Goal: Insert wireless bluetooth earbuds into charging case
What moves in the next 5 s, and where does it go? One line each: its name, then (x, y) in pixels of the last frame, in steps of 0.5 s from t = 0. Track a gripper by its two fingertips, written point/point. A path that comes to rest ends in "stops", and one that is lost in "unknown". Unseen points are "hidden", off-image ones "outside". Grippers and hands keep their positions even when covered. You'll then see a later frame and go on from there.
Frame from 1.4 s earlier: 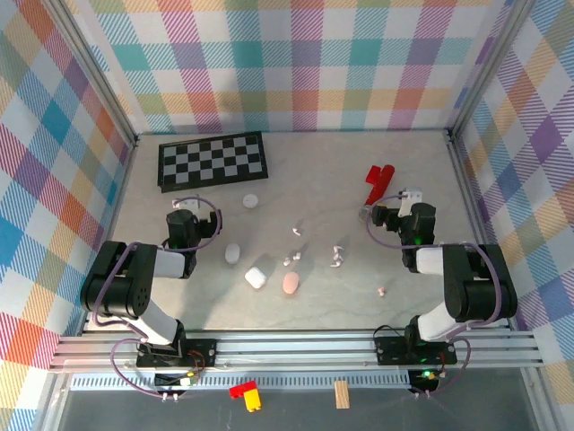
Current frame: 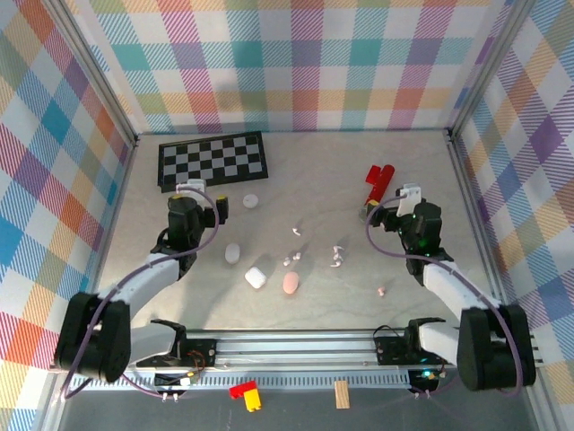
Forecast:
lavender oval charging case: (232, 253) hidden hidden hidden hidden (254, 227) (272, 225) (283, 228) (290, 228) (299, 215) (306, 201)
robot's left gripper: (187, 195)/(221, 198) (204, 223)/(237, 228) (212, 252)/(240, 258) (222, 252)/(243, 255) (228, 255)/(242, 257) (243, 240)/(254, 243) (268, 225)/(275, 233) (282, 229)/(287, 241) (287, 232)/(291, 244) (283, 211)/(297, 238) (295, 195)/(306, 223)
robot's right gripper: (378, 202)/(409, 198) (346, 231)/(375, 227) (317, 261)/(344, 253) (313, 255)/(340, 247) (323, 239)/(354, 233) (311, 244)/(339, 234) (299, 216)/(320, 217) (290, 224)/(301, 228) (292, 229)/(298, 231) (305, 213)/(309, 217) (313, 194)/(313, 199)

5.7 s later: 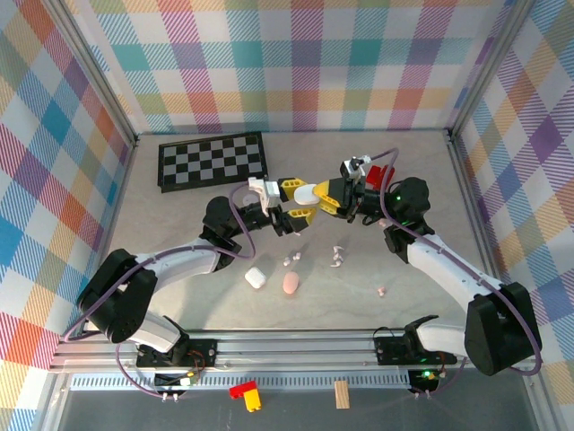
lavender oval charging case: (307, 194) (307, 194) (307, 194) (307, 198) (307, 205) (307, 208) (306, 208) (298, 205) (287, 201) (280, 198) (278, 199)
robot's left gripper: (311, 188)/(317, 209) (313, 190)/(318, 206) (314, 192)/(318, 205) (312, 196)/(316, 208) (312, 208)/(315, 220) (312, 211)/(315, 223) (312, 213)/(314, 224) (310, 213)/(313, 225) (291, 205)/(295, 215) (285, 203)/(289, 214) (283, 205)/(286, 216)
robot's right gripper: (316, 185)/(315, 189) (316, 185)/(314, 189) (315, 185)/(314, 190) (318, 183)/(320, 197) (318, 211)/(334, 199) (314, 217)/(332, 201) (315, 203)/(335, 188) (315, 194)/(338, 178) (337, 199)/(360, 200) (312, 235)/(324, 243) (299, 244)/(310, 252)

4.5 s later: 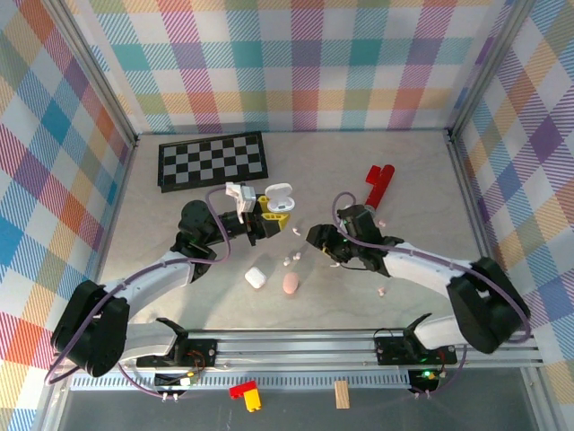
small lavender earbud: (297, 256) (297, 256) (295, 256) (292, 255) (290, 255) (290, 256) (296, 256) (311, 260) (319, 265) stops
robot's right gripper: (312, 235)/(324, 243) (299, 244)/(309, 252) (293, 245)/(303, 253) (291, 246)/(299, 252) (288, 247)/(297, 254) (290, 250)/(297, 255) (296, 251)/(300, 253) (322, 255)/(325, 256) (321, 263)/(328, 264) (317, 263)/(327, 264) (316, 263)/(325, 265)

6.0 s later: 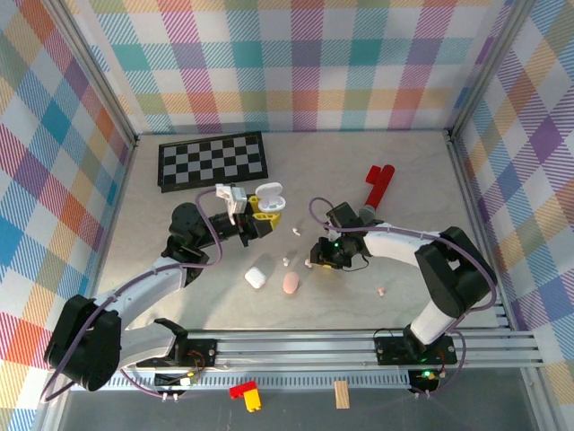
lavender oval charging case: (270, 198) (243, 174) (226, 159) (227, 160) (233, 164) (245, 172) (275, 193) (290, 204) (291, 207) (291, 207) (286, 201)
small lavender earbud: (309, 263) hidden hidden hidden hidden hidden hidden (299, 209) (294, 210) (293, 210) (291, 204)
robot's left gripper: (276, 202)/(280, 213) (243, 174)/(250, 182) (232, 163)/(239, 170) (231, 163)/(238, 170) (231, 163)/(238, 170) (252, 178)/(258, 186) (281, 198)/(284, 209) (295, 211)/(296, 222) stops
robot's right gripper: (316, 261)/(323, 262) (311, 247)/(320, 247) (306, 254)/(314, 251) (308, 258)/(315, 255) (309, 257)/(313, 255) (321, 237)/(327, 236) (323, 208)/(328, 208) (304, 203)/(309, 203) (300, 205)/(305, 205) (299, 206)/(304, 206) (306, 206)/(318, 204)

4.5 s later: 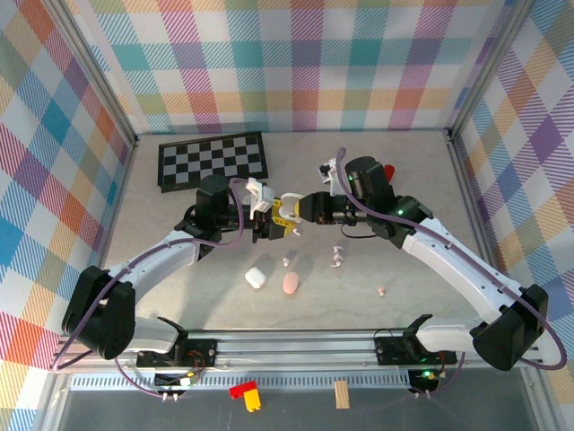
lavender oval charging case: (291, 207) (286, 201) (278, 194) (270, 190) (261, 186) (259, 185) (259, 185) (253, 182) (250, 186) (247, 189) (247, 189)
small lavender earbud: (293, 210) (291, 204) (284, 198) (276, 193) (268, 189) (266, 188) (266, 188) (260, 185) (258, 188) stops
small lavender earbud: (286, 261) (286, 261) (286, 261) (286, 261) (286, 261) (283, 271) (286, 275) (283, 273) (284, 273) (285, 274) (305, 260)
robot's left gripper: (296, 214)/(297, 225) (295, 211)/(296, 222) (273, 189)/(276, 199) (266, 188)/(270, 199) (265, 189)/(269, 200) (265, 189)/(269, 200) (265, 189)/(269, 199) (259, 187)/(264, 197) (252, 192)/(257, 203) stops
robot's right gripper: (299, 206)/(304, 206) (306, 206)/(319, 204) (316, 230)/(331, 234) (286, 243)/(299, 247) (276, 248)/(289, 251) (275, 262)/(287, 264) (284, 272)/(296, 273) (280, 265)/(292, 264) (280, 269)/(290, 267) (287, 267)/(290, 266) (307, 254)/(310, 254)

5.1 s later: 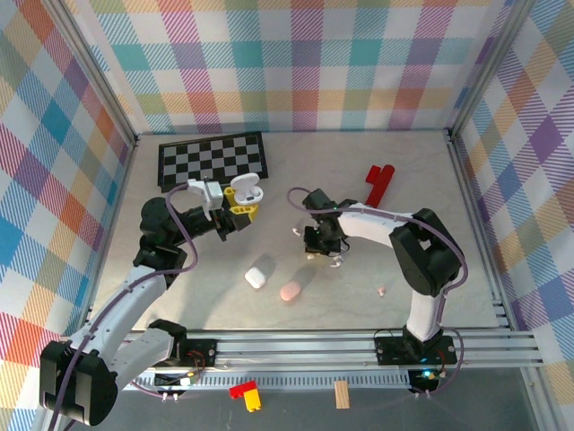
lavender oval charging case: (247, 189) (248, 189) (237, 180) (227, 171) (221, 167) (220, 167) (221, 168) (234, 172) (259, 180) (269, 185) (274, 190)
small lavender earbud: (255, 191) (257, 190) (246, 181) (235, 172) (229, 168) (229, 168) (229, 169) (242, 173) (266, 181) hidden hidden
small lavender earbud: (310, 256) (321, 253) hidden hidden hidden hidden hidden hidden hidden hidden (271, 194)
robot's left gripper: (252, 192)/(257, 204) (253, 192)/(258, 204) (255, 190)/(260, 201) (238, 176)/(245, 185) (227, 171)/(235, 178) (227, 171)/(234, 178) (228, 172)/(235, 180) (238, 176)/(245, 184) (265, 183)/(272, 193) (275, 190)/(282, 200) (279, 194)/(284, 204)
robot's right gripper: (314, 250)/(317, 250) (320, 246)/(330, 248) (311, 255)/(324, 257) (315, 247)/(328, 244) (316, 251)/(324, 244) (317, 252)/(324, 246) (319, 251)/(322, 248) (312, 226)/(317, 224) (290, 199)/(294, 199) (280, 189)/(283, 189) (277, 188)/(281, 188)

